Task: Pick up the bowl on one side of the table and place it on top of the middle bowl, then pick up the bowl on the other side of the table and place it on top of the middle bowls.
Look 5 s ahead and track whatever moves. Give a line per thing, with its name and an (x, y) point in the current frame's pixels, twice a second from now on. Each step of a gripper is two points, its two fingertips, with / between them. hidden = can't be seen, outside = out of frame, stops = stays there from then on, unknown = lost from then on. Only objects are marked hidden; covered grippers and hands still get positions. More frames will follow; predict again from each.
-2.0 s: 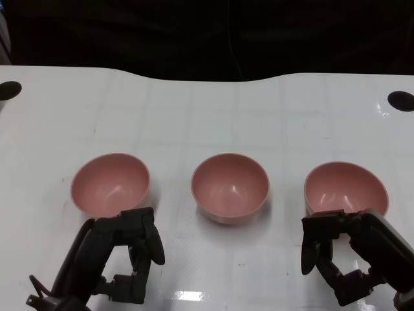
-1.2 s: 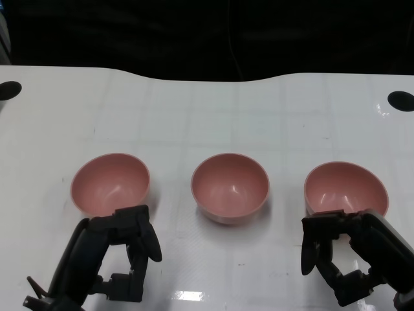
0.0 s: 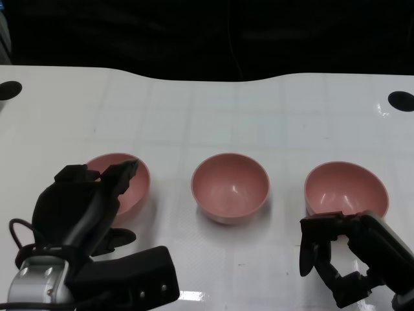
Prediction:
pink bowl: (111, 187) (111, 187) (116, 175) (153, 157) (211, 147) (229, 160) (230, 181) (230, 186) stops
left gripper: (135, 236)/(137, 161) (125, 233)/(128, 184) (134, 217)/(141, 185) (163, 200)/(172, 170) (213, 190)/(224, 160) (228, 200)/(245, 162) (228, 217)/(254, 166) (222, 232)/(246, 153) (193, 232)/(211, 182) (147, 234)/(173, 237) (136, 237)/(161, 255)
right gripper: (310, 254)/(303, 275) (310, 256)/(303, 278) (310, 256)/(302, 278) (310, 256)/(302, 278) (309, 256)/(302, 279) (310, 259)/(302, 282) (310, 264)/(303, 285) (309, 264)/(301, 285) (308, 264)/(300, 284) (310, 251)/(296, 266) (318, 246)/(296, 232)

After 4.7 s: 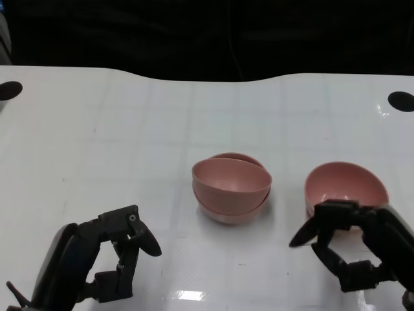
pink bowl: (346, 197) (346, 197) (346, 197) (342, 191) (332, 171) (307, 133) (269, 112) (251, 137) (245, 161) (242, 176) (241, 177)
left gripper: (133, 236)/(160, 255) (138, 238)/(161, 256) (142, 240)/(162, 257) (145, 242)/(164, 258) (146, 243)/(165, 259) (146, 242)/(164, 257) (145, 240)/(164, 256) (147, 241)/(166, 257) (151, 243)/(171, 259) stops
right gripper: (312, 244)/(290, 246) (323, 247)/(299, 223) (334, 250)/(309, 201) (336, 240)/(316, 193) (324, 213)/(314, 193) (299, 180)/(294, 161) (270, 160)/(263, 138) (260, 177)/(243, 151) (254, 191)/(223, 155) (258, 206)/(221, 169) (276, 222)/(244, 195)

